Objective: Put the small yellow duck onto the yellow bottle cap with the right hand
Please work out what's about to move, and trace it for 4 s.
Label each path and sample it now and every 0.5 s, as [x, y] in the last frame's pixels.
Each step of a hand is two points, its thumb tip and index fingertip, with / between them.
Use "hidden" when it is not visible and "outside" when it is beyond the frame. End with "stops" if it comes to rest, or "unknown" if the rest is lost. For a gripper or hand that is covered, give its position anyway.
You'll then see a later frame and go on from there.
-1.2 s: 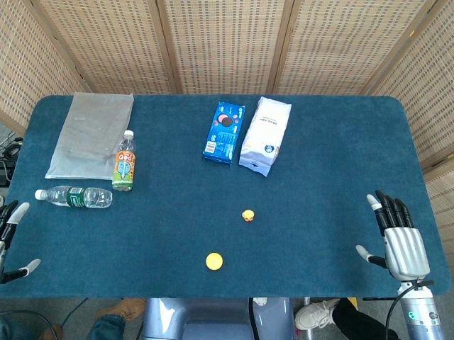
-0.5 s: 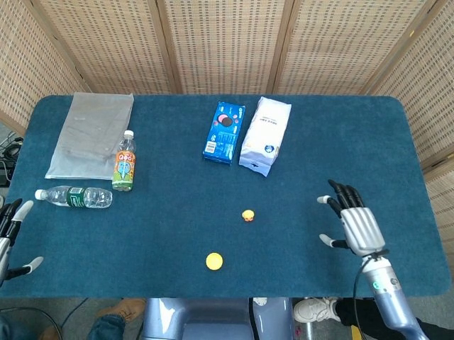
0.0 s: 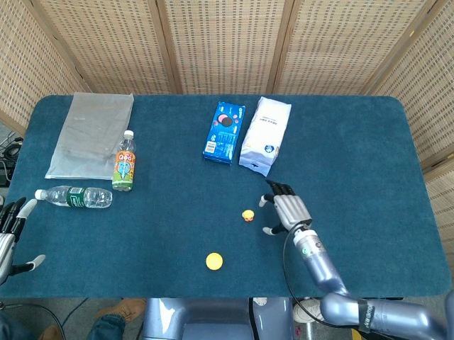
small yellow duck: [248, 215] [248, 215] [248, 214] [244, 220] [232, 240] [222, 259] [215, 262] stops
right robot hand: [265, 229]/[261, 205] [246, 225]/[244, 208] [248, 220]/[248, 207] [245, 226]/[243, 213] [235, 247]/[230, 234] [225, 266]/[218, 253] [219, 269]/[211, 255] [218, 273]/[208, 256] [221, 269]/[204, 240]

